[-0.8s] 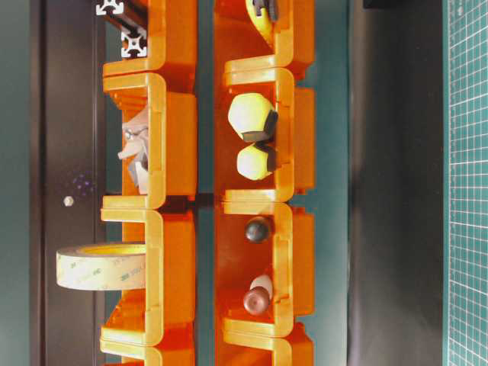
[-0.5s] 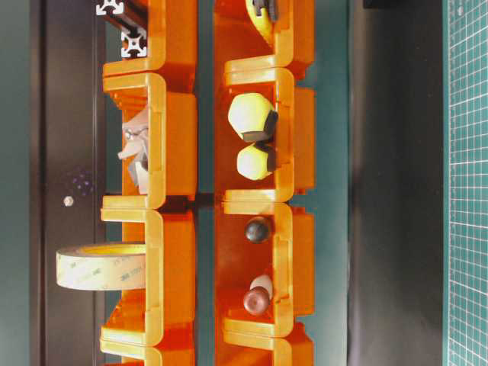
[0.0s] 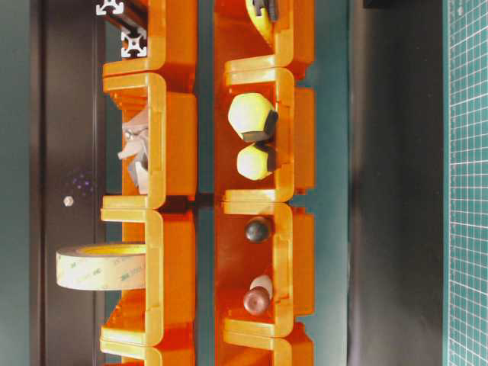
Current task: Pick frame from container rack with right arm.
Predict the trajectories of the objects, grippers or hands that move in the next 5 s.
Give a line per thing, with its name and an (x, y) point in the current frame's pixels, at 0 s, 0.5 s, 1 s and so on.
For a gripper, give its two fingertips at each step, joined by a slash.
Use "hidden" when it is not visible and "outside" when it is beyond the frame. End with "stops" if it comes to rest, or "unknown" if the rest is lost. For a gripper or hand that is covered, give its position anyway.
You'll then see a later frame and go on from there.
black aluminium extrusion frame: (130, 20) (130, 20) (130, 20) (130, 20) (130, 20) (130, 20) (130, 22) (116, 17) (52, 27) (26, 97) (222, 121)
black robot gripper: outside outside outside outside outside (87, 19)/(153, 12) (109, 27)/(149, 21) (122, 32)/(146, 27) outside outside (271, 55)/(328, 19)

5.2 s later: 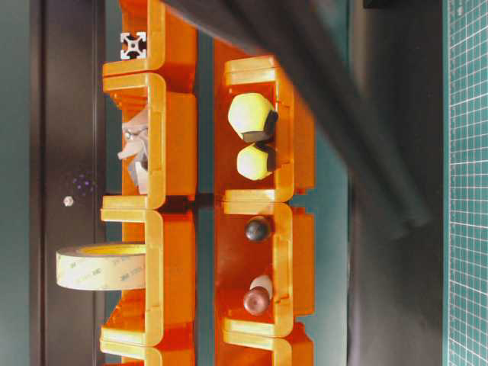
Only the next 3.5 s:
black aluminium extrusion frame: (335, 114) (415, 194) (423, 219) hidden hidden hidden hidden hidden
black robot gripper: (271, 55)/(328, 19) (364, 171)/(414, 144) (395, 202)/(432, 176) (438, 195)/(460, 164) (481, 188)/(486, 153) outside (486, 120)/(486, 88) (379, 80)/(445, 35)

